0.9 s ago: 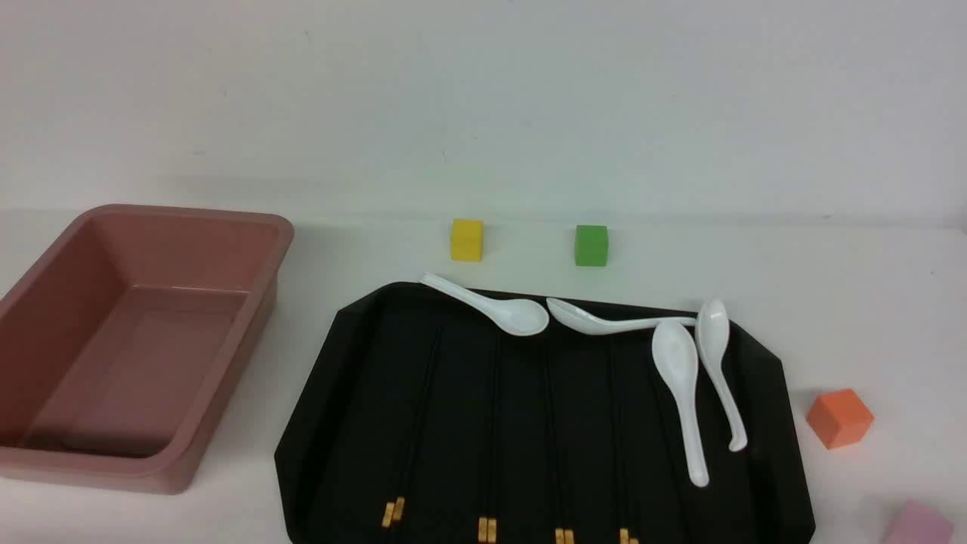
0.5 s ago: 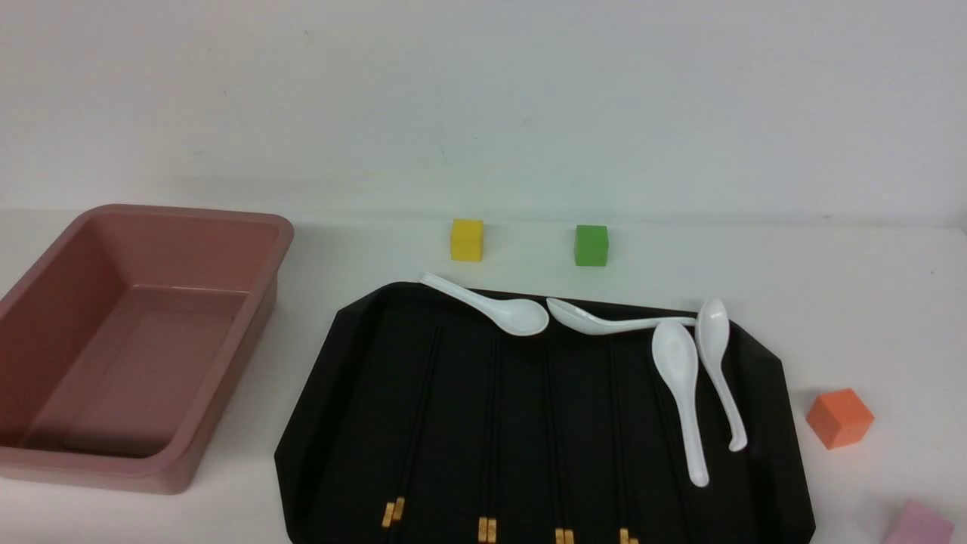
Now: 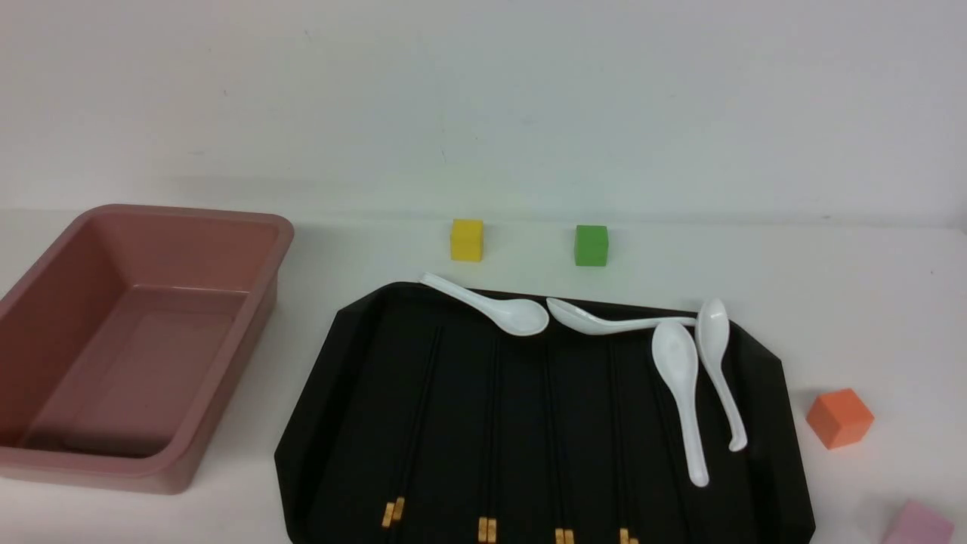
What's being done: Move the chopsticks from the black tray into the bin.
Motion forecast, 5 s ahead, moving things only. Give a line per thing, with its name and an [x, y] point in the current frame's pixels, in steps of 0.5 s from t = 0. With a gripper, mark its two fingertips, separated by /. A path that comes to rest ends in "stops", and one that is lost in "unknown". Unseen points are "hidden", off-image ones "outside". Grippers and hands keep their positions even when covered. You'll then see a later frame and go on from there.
black chopstick with gold band: [411, 426] [411, 426] [411, 426] [411, 426] [411, 426] [411, 426] [411, 426] [411, 426] [341, 375] [225, 289] [129, 264]
black chopstick with gold band: [420, 422] [420, 422] [420, 422] [420, 422] [420, 422] [420, 422] [420, 422] [420, 422] [350, 371] [234, 285] [139, 261]
robot's left gripper: outside outside outside outside outside [303, 492]/[303, 492] [376, 476]/[399, 475] [395, 469]/[429, 470] [402, 471]/[418, 472] [370, 274]/[387, 275] [43, 290]/[62, 287]

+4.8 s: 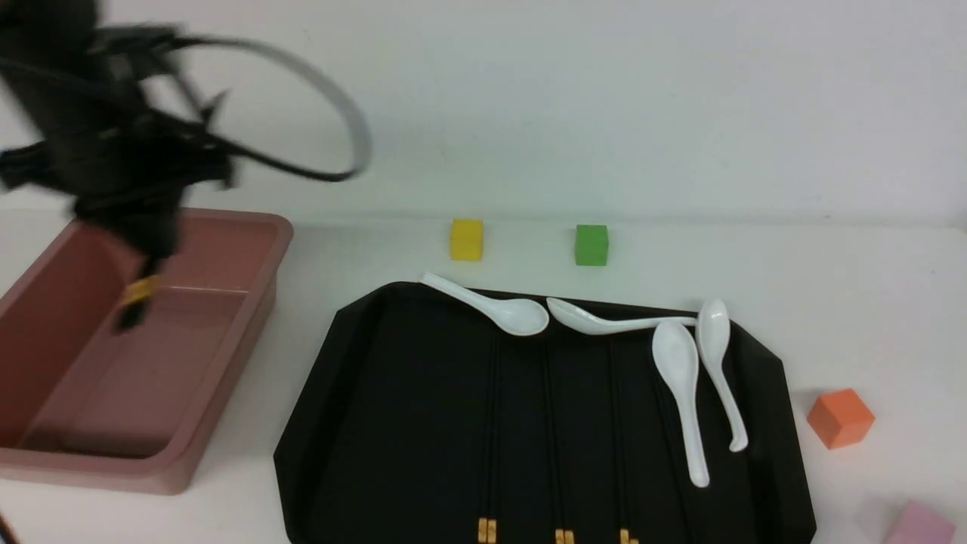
black chopstick with gold band: [156, 237] [90, 305] [101, 345] [125, 370] stops
black chopstick with gold band: [165, 234] [99, 302] [140, 340] [193, 364] stops
robot's left gripper: [149, 247]/[167, 247] [50, 332]/[67, 329] [73, 347]/[108, 340] [87, 247]/[87, 247] [102, 394]/[102, 394] [48, 405]/[48, 405] outside outside outside outside outside

